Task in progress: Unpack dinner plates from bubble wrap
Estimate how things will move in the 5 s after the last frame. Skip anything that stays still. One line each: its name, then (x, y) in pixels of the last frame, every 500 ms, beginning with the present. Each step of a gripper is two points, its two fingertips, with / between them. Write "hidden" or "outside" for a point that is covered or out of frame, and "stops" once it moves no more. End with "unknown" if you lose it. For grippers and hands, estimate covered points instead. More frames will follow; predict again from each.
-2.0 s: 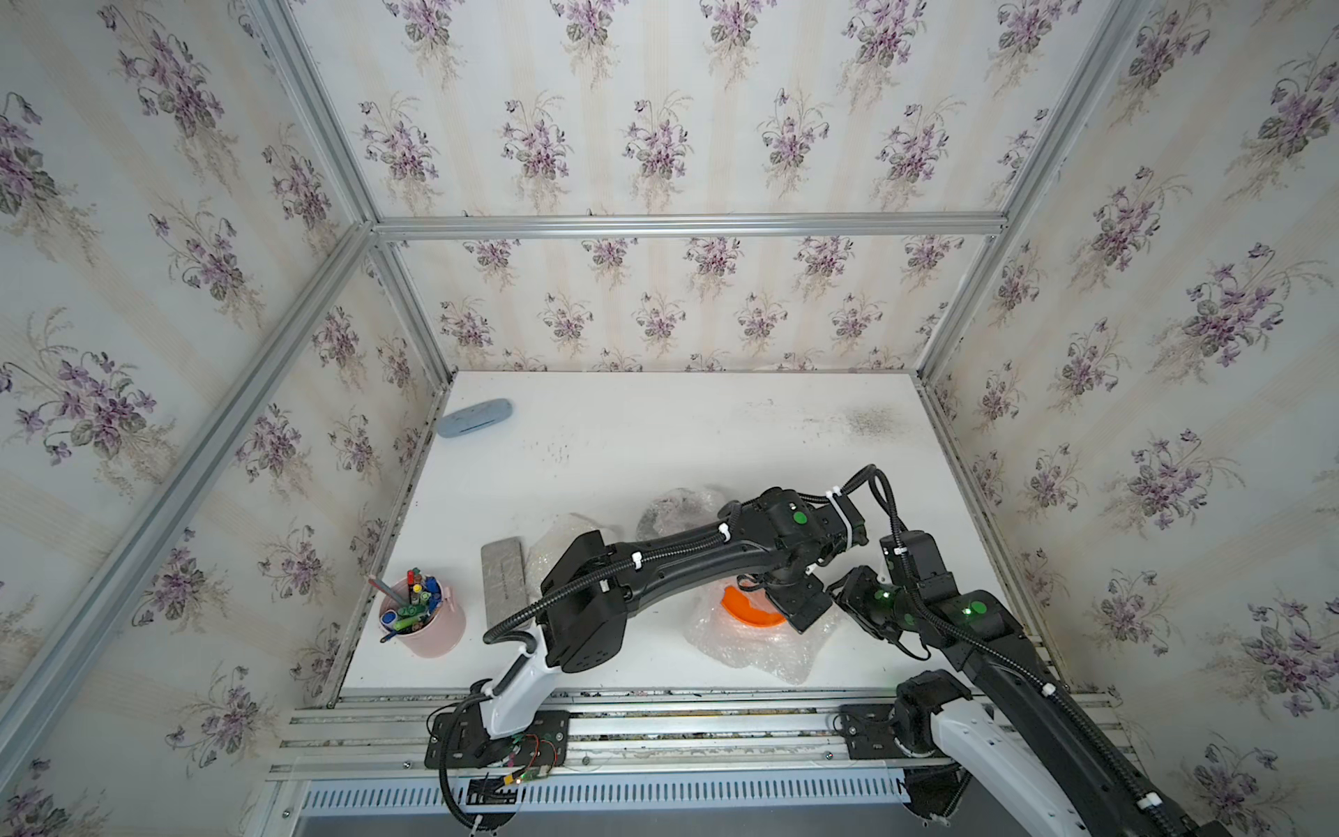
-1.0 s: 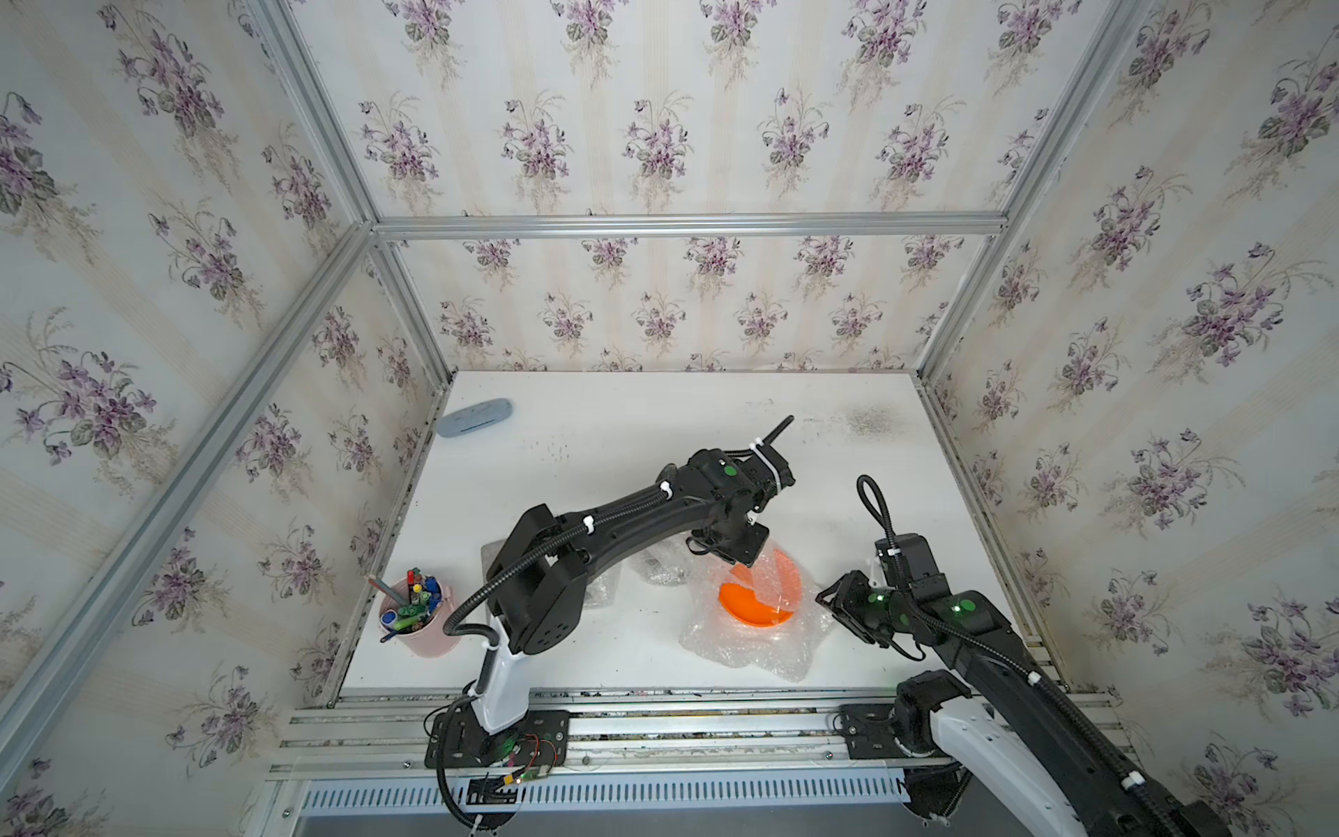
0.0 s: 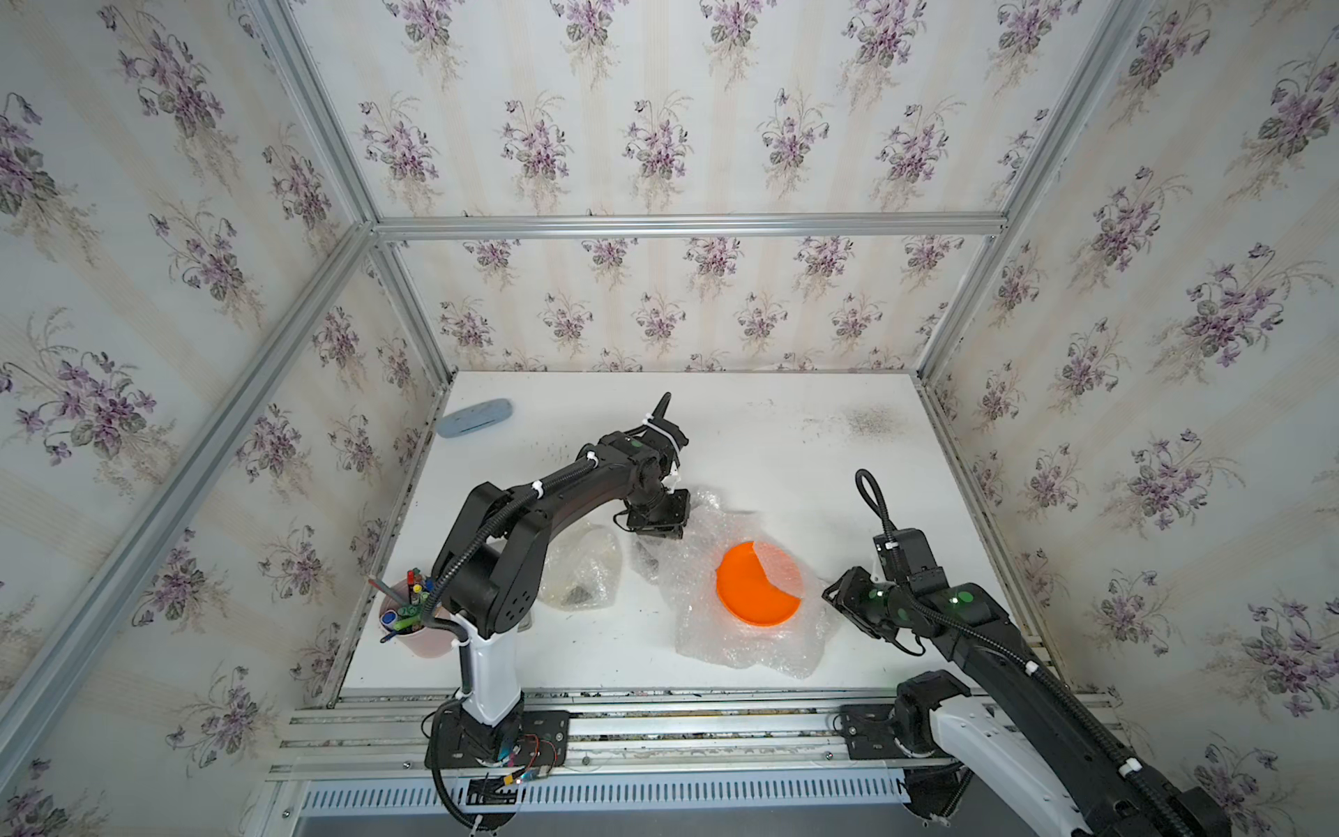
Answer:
orange plate: (757, 584) (757, 584) (757, 584) (757, 584) (757, 584) (757, 584) (757, 584) (759, 583) (780, 563) stops
clear bubble wrap sheet: (749, 590) (751, 592) (751, 592) (751, 592) (747, 590) (745, 590) (743, 590) (749, 588) (770, 567) stops
robot's left gripper: (676, 537)/(682, 536) (642, 511)/(683, 507) (703, 549)/(751, 555) (679, 574)/(707, 576) (664, 573)/(681, 575) (652, 581)/(669, 583) (651, 579)/(668, 581) (655, 577)/(667, 578) (662, 548)/(671, 549) (673, 510)/(706, 513) (691, 621)/(713, 624)
robot's right gripper: (824, 595)/(842, 609) (826, 562)/(848, 576) (813, 560)/(832, 571) (784, 572)/(802, 581) (744, 595)/(760, 597) (786, 536)/(803, 542) (753, 577)/(787, 568) (792, 556)/(793, 556) (853, 511)/(856, 512) (856, 485)/(875, 493) (827, 624)/(832, 627)

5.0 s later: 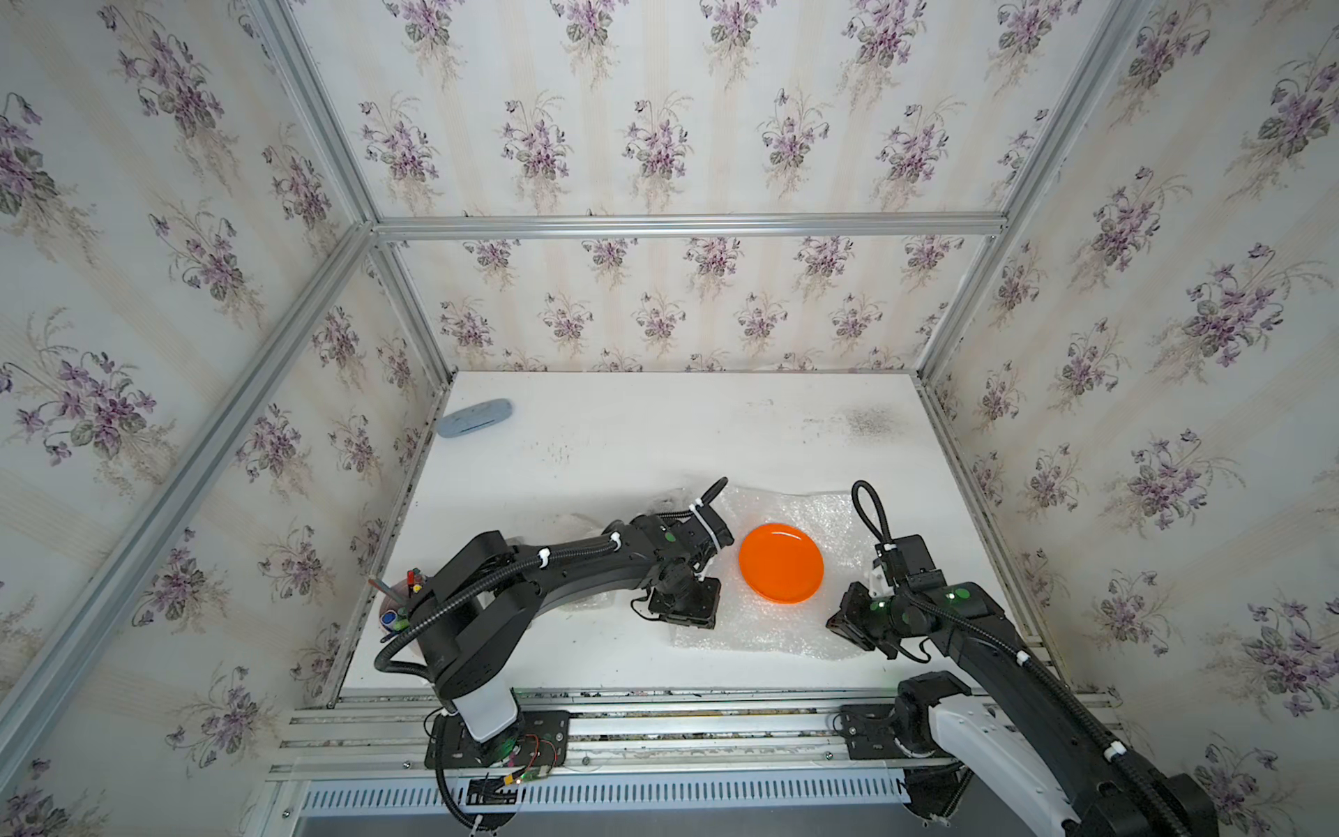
orange plate: (780, 563) (780, 563) (780, 563) (780, 563) (780, 563) (779, 563) (780, 562) (783, 560) (791, 543) (808, 504) (856, 439)
robot's left gripper: (691, 621)/(713, 624) (673, 613)/(696, 615) (725, 551)/(758, 553) (714, 574)/(749, 576) (715, 559)/(750, 559) (730, 556)/(759, 555) (738, 558)/(757, 557) (742, 564)/(755, 563) (740, 560)/(765, 559) (719, 539)/(752, 536) (674, 541)/(725, 538)
robot's right gripper: (827, 624)/(832, 627) (836, 627)/(847, 636) (812, 559)/(828, 572) (813, 571)/(827, 583) (813, 567)/(826, 578) (811, 566)/(821, 575) (808, 566)/(819, 574) (807, 559)/(816, 565) (814, 552)/(816, 553) (833, 517)/(834, 519) (884, 448)/(886, 450)

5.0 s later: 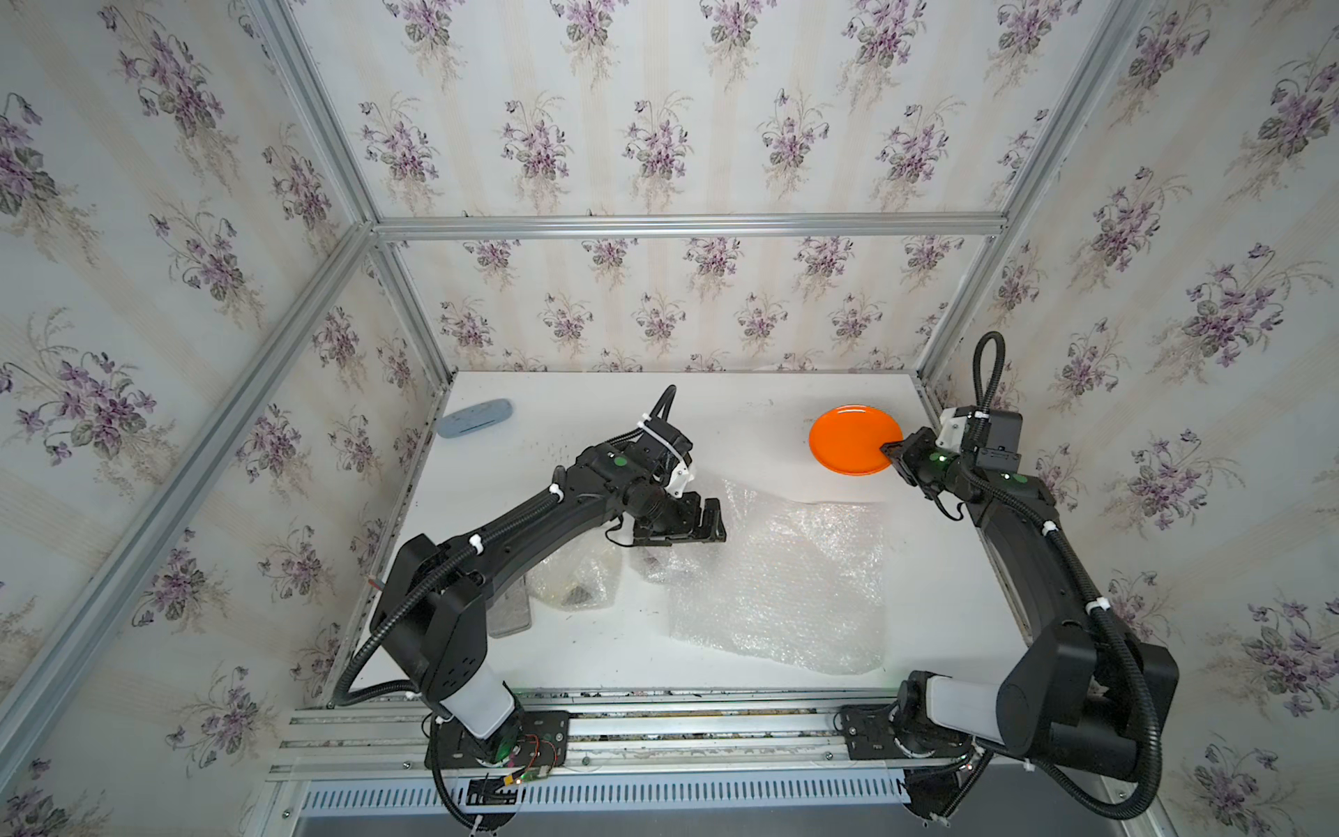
orange plate: (856, 439) (882, 457) (887, 481) stops
clear bubble wrap sheet: (772, 575) (772, 575) (772, 575) (772, 575) (772, 575) (772, 575) (772, 574) (778, 558) (786, 539) (747, 472) (709, 429)
robot's left gripper: (674, 541)/(725, 538) (639, 567)/(690, 564) (625, 583)/(676, 577) (629, 589)/(678, 581) (634, 592)/(680, 585) (663, 604)/(700, 601) (690, 605)/(694, 605) (698, 584)/(699, 584) (709, 518)/(710, 518) (691, 432)/(692, 432) (647, 445)/(648, 445)
robot's right gripper: (884, 448)/(886, 450) (911, 469)/(912, 471) (910, 495)/(911, 497) (910, 499)/(919, 518) (913, 478)/(938, 512) (843, 557)/(871, 585) (829, 576)/(855, 605) (824, 595)/(848, 625) stops

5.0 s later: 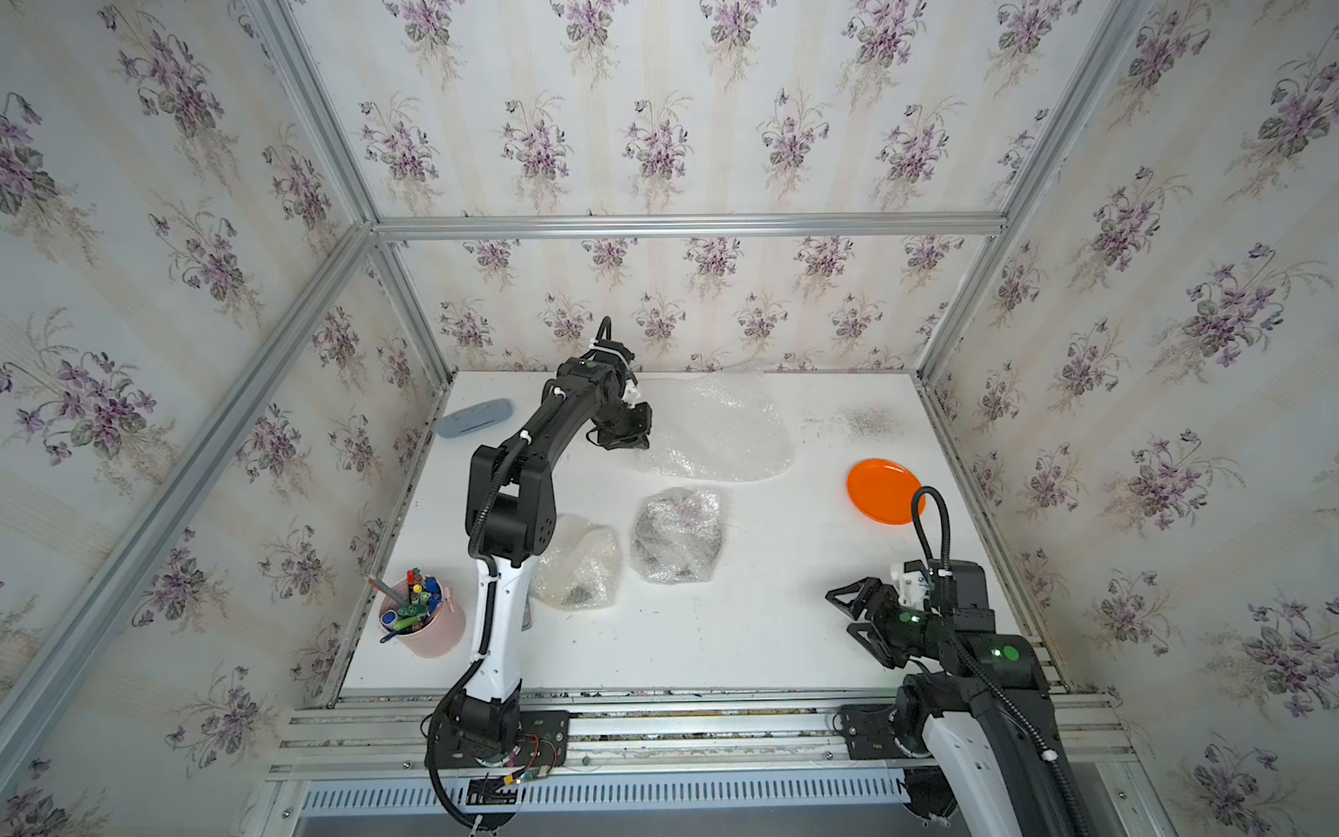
robot's left gripper: (647, 445)/(648, 445) (612, 459)/(642, 453) (582, 470)/(630, 460) (572, 496)/(624, 481) (577, 541)/(628, 522) (588, 564)/(636, 544) (568, 548)/(618, 528) (556, 557)/(607, 537) (551, 560)/(603, 539) (575, 582)/(626, 565) (586, 581)/(636, 561)
robot's right gripper: (828, 596)/(848, 628) (828, 597)/(847, 629) (825, 600)/(843, 631) (820, 596)/(841, 626) (808, 552)/(829, 577) (707, 532)/(735, 542) (658, 527)/(684, 522) (645, 531)/(667, 525) (662, 531)/(665, 530) (713, 565)/(714, 565) (670, 545)/(694, 537)

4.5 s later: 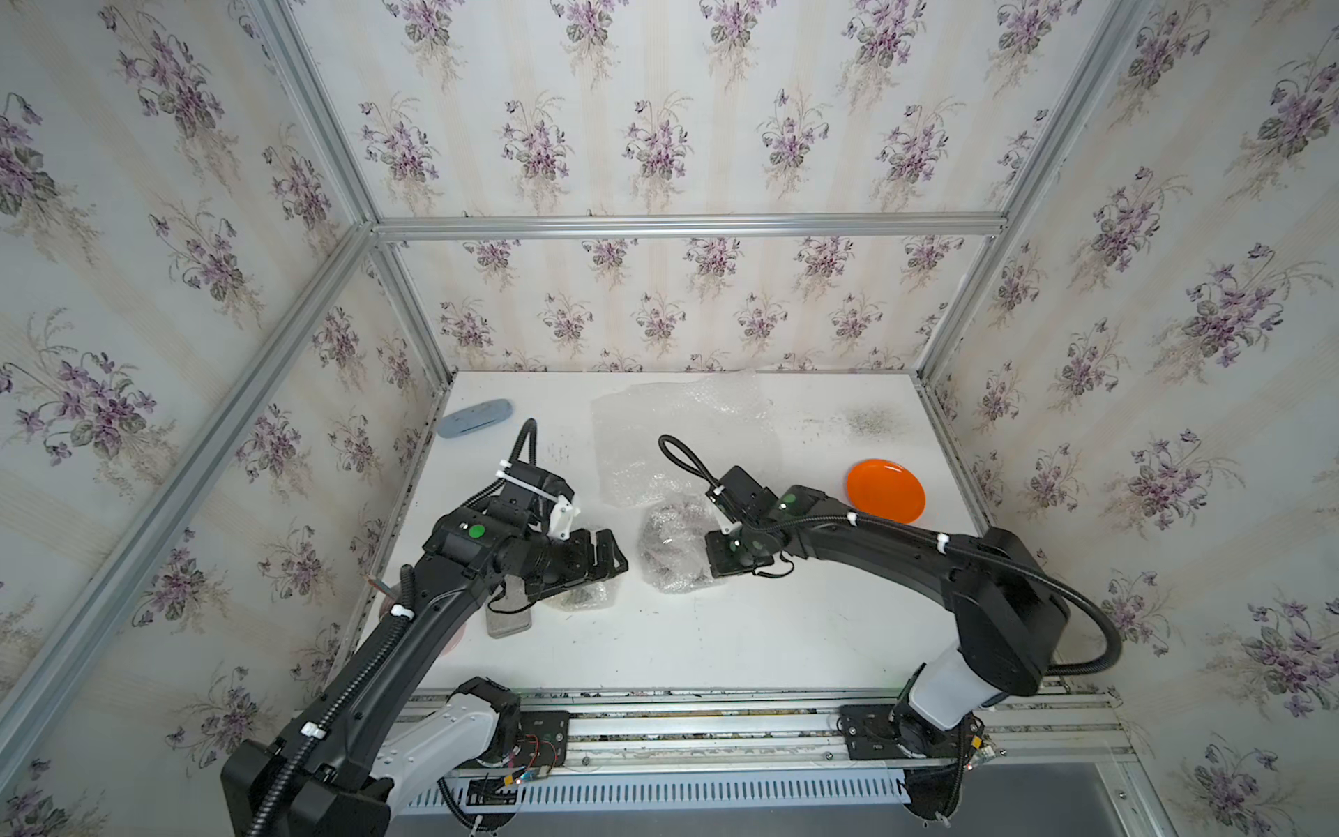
clear bubble wrap sheet: (684, 544) (685, 544) (686, 544) (691, 548) (713, 568) (736, 588) (748, 593) (745, 576) (729, 570) stops
dark red patterned plate: (684, 544) (685, 544) (686, 544) (691, 548) (712, 568) (734, 588) (746, 593) (743, 576) (725, 570) stops
robot's left gripper: (575, 582)/(626, 565) (586, 581)/(636, 561) (574, 586)/(622, 561) (576, 579)/(624, 554) (596, 596)/(645, 576) (671, 602)/(722, 594) (709, 595)/(744, 589) (713, 569)/(720, 569) (699, 558)/(706, 558) (703, 553)/(710, 553) (708, 549)/(715, 549)
robot's right gripper: (713, 565)/(715, 565) (670, 545)/(694, 537) (670, 547)/(690, 535) (675, 543)/(686, 536) (703, 544)/(704, 543) (747, 587)/(749, 587) (750, 587)/(751, 587) (766, 569)/(767, 569) (766, 559)/(786, 560) (730, 545)/(753, 545) (747, 533)/(758, 533)

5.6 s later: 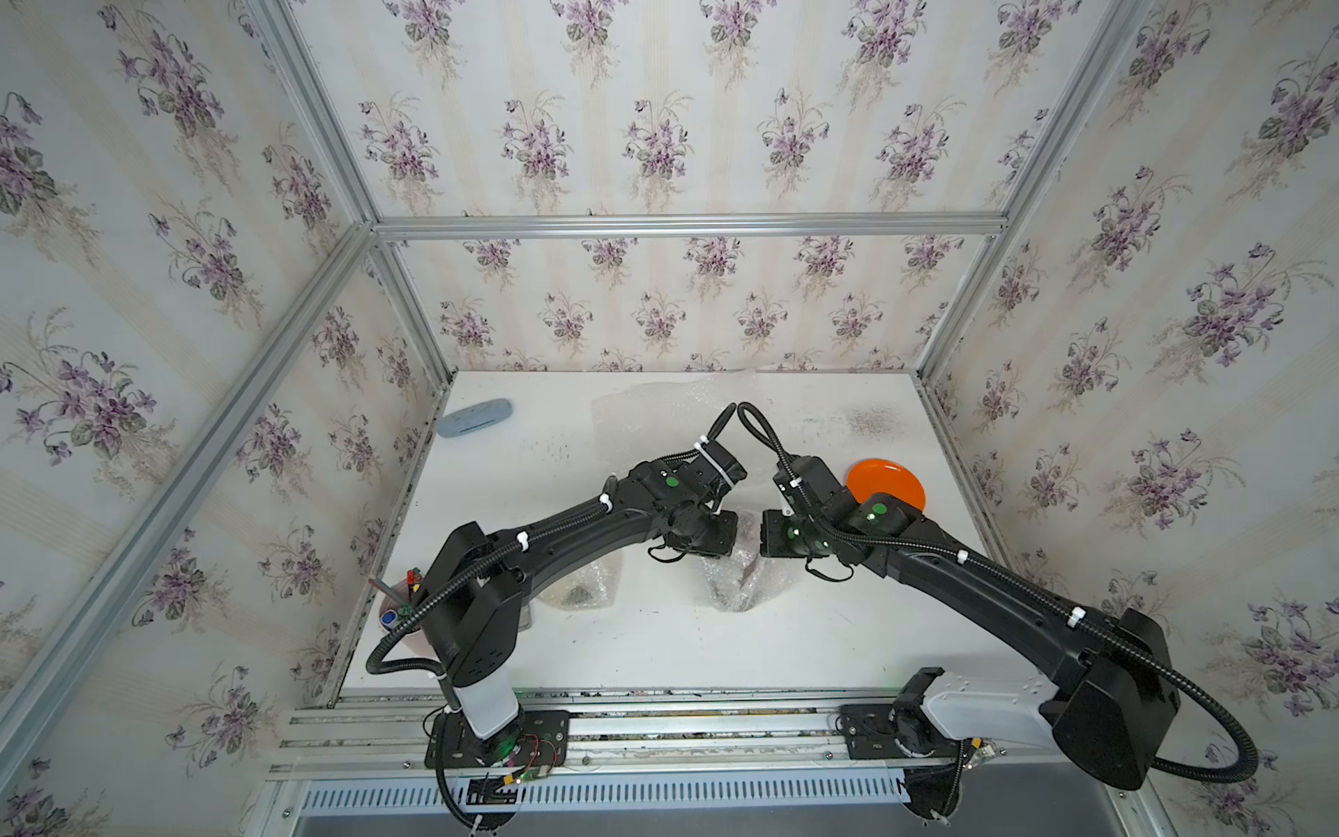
clear bubble wrap sheet: (743, 561) (741, 567) (743, 563) (734, 560) (717, 572) stops
dark red patterned plate: (739, 561) (736, 567) (734, 562) (722, 557) (713, 572) stops
robot's left gripper: (713, 547)/(720, 547) (709, 552)/(716, 554) (711, 553)/(718, 553) (687, 549)/(695, 548) (673, 572)/(702, 566) (641, 563)/(691, 552) (614, 534)/(670, 537) (620, 555)/(675, 569) (666, 555)/(715, 581) (668, 548)/(690, 562) (667, 549)/(668, 550)
robot's right gripper: (766, 535)/(767, 535) (773, 556)/(774, 556) (783, 557)/(784, 557) (800, 586)/(803, 587) (778, 541)/(794, 546) (759, 565)/(769, 570) (702, 537)/(713, 540) (725, 601)/(734, 603) (751, 615)/(759, 617) (751, 612)/(758, 615) (785, 601)/(793, 605)

